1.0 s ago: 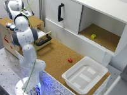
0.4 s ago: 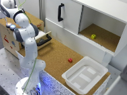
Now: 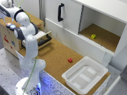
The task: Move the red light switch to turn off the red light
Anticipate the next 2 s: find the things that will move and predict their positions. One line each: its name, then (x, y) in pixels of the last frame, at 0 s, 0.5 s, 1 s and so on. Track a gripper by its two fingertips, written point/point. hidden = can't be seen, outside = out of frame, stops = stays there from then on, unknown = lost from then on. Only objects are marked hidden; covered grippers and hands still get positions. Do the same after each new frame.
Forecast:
gripper: (12, 17)/(5, 19) (10, 17)/(5, 19) (8, 18)/(7, 18) (8, 21)/(8, 21) (7, 16)/(7, 16)

